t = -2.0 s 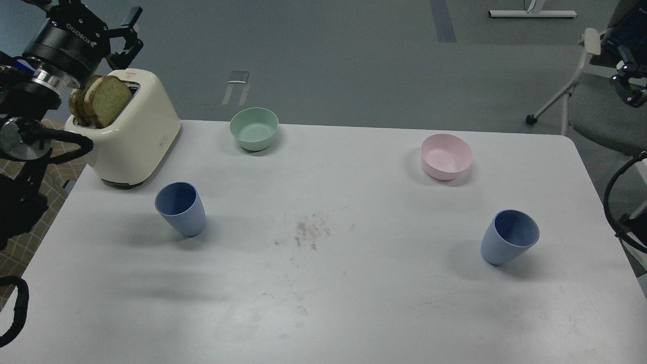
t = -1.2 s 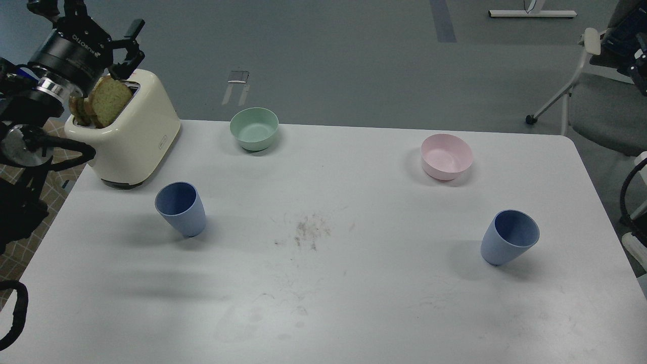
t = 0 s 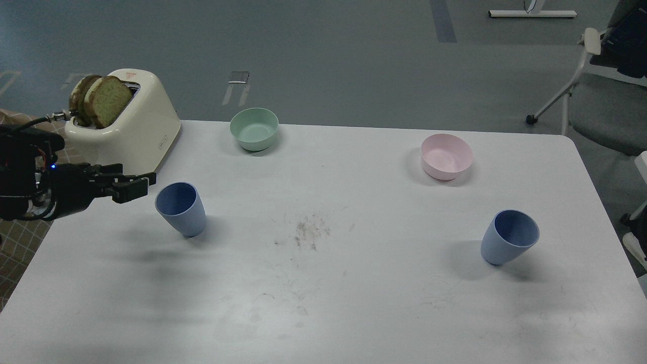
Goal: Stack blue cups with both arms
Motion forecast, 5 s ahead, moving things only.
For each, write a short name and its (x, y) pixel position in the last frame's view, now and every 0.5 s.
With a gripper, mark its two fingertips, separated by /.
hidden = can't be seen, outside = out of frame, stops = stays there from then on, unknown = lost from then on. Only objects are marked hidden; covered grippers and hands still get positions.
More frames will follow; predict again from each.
blue cup: (181, 209) (181, 209) (183, 209) (204, 175) (307, 169) (308, 219) stops
robot's left gripper: (154, 176)/(124, 168) (164, 189)/(137, 183) (166, 192)/(164, 192) (183, 166)/(183, 166) (306, 150)/(306, 150) (302, 201)/(302, 201) (313, 210)/(295, 186) (317, 104)/(286, 97) outside/(268, 5) outside/(238, 2) outside/(225, 6)
robot's right gripper: outside outside outside outside outside outside outside outside outside (569, 153)/(612, 156) (526, 194)/(566, 194)

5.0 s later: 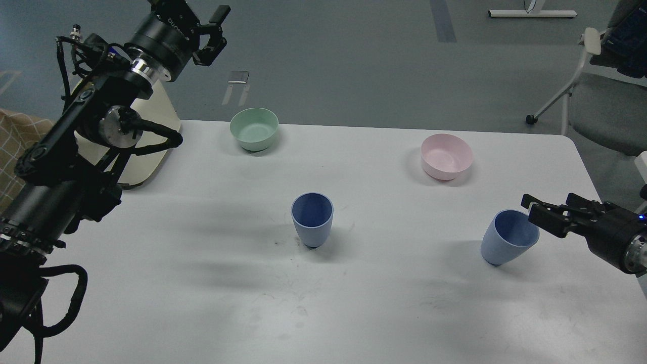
blue cup: (510, 238) (510, 238) (510, 238) (510, 238) (506, 231) (483, 186) (404, 118) (333, 166) (322, 187) (315, 198) (307, 203)
robot's right gripper: (524, 195)/(564, 196) (525, 201)/(558, 201) (515, 210)/(543, 210) (510, 216)/(528, 215) (521, 218)/(521, 218) (521, 165)/(521, 165) (419, 92)/(419, 92) (341, 140)/(341, 140) (334, 163)/(334, 163) (329, 170)/(329, 170) (324, 176)/(336, 167)

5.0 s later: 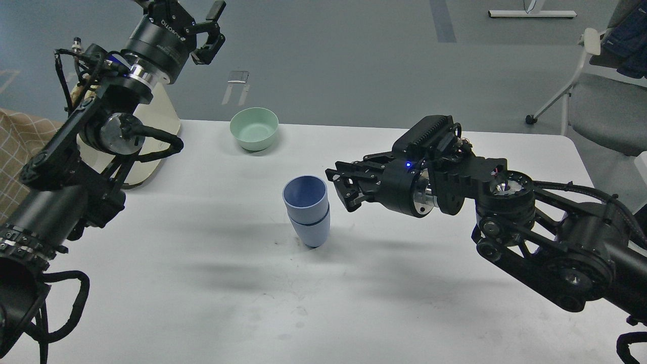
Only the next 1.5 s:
robot's left gripper: outside/(220, 0) outside/(224, 5) outside/(222, 20) outside/(188, 11)
robot's right gripper: (324, 176)/(335, 167) (327, 89)/(366, 78) outside outside/(587, 2)

